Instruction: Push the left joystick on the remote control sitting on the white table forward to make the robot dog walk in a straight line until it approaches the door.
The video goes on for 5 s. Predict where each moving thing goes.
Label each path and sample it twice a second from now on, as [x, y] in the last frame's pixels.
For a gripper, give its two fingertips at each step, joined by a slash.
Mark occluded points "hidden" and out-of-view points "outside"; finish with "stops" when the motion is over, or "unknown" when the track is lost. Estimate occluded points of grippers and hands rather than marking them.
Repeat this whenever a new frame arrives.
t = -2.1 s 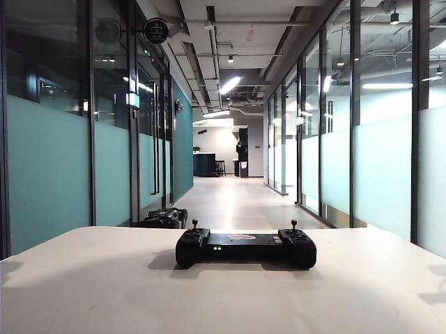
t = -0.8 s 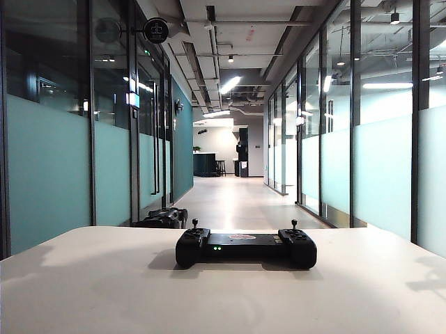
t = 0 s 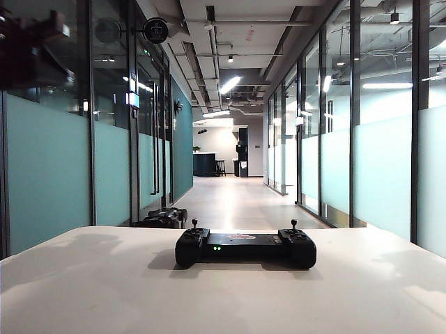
robot's left gripper: [68, 79]/[68, 79] [95, 97]/[95, 97] [108, 115]/[108, 115] [115, 128]/[115, 128] [129, 141]/[129, 141] [131, 136]/[131, 136] [137, 158]/[137, 158] [143, 153]/[143, 153] stops
robot's right gripper: outside [423, 68]/[424, 68] [396, 106]/[397, 106] [367, 138]/[369, 138] [335, 166]/[337, 166] [317, 204]/[318, 204] [293, 206]/[339, 208] [284, 224]/[324, 226] [277, 237]/[316, 239] [273, 240]/[312, 242] [271, 246]/[310, 248]

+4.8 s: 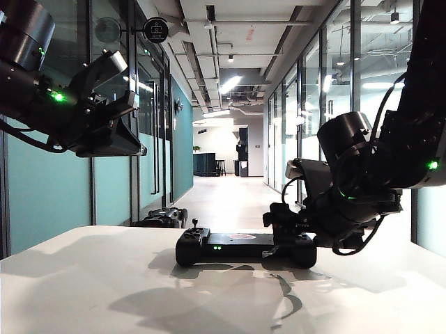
robot's left gripper: [145, 153]/[145, 153] [145, 153]/[145, 153] [145, 153]/[145, 153] [146, 170]/[146, 170] [171, 188]/[171, 188] [190, 210]/[190, 210] [200, 216]/[200, 216] [207, 225]/[207, 225] [206, 229]/[206, 229] [208, 228]/[208, 228] [210, 224]/[210, 224]
robot's right gripper: [271, 241]/[310, 243] [271, 250]/[309, 252] [278, 247]/[301, 248] [280, 246]/[304, 246] [286, 244]/[310, 245] stops

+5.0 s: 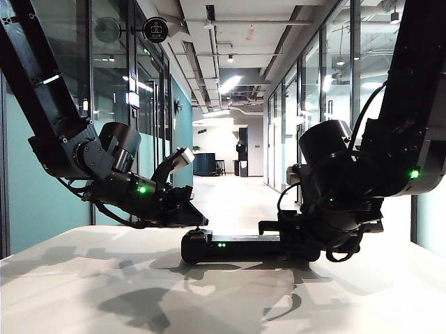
black robot dog: hidden hidden hidden hidden hidden hidden [189, 211] [195, 204] [200, 198] [204, 194] [208, 191]

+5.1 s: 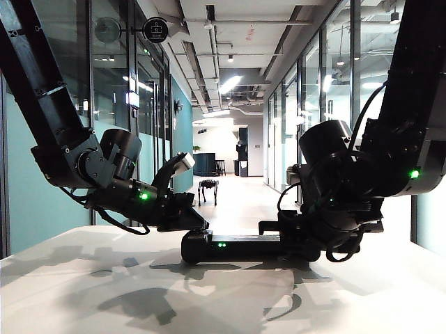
robot's left gripper: [210, 227]/[210, 227] [210, 227]/[210, 227] [212, 210]/[212, 210] [190, 144]/[190, 144] [174, 85]/[174, 85] [163, 65]/[163, 65] [142, 50]/[142, 50] [102, 19]/[102, 19] [46, 36]/[46, 36] outside outside
robot's right gripper: [288, 244]/[313, 245] [288, 244]/[313, 245] [288, 244]/[313, 245] [288, 244]/[313, 245] [284, 244]/[317, 245] [288, 233]/[320, 234] [323, 219]/[325, 219] [335, 188]/[337, 188] [346, 156]/[348, 156] [336, 147]/[337, 147] [341, 133]/[342, 133]

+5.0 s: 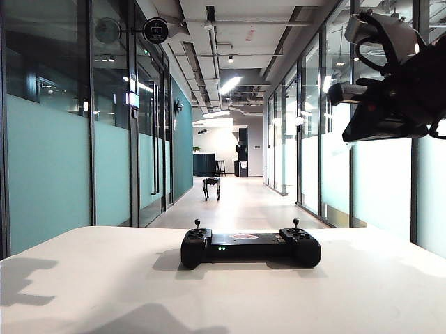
robot's right gripper: [341, 133]/[342, 133] [357, 129]/[359, 129] [406, 126]/[407, 126] [439, 112]/[441, 112] outside outside outside outside stops

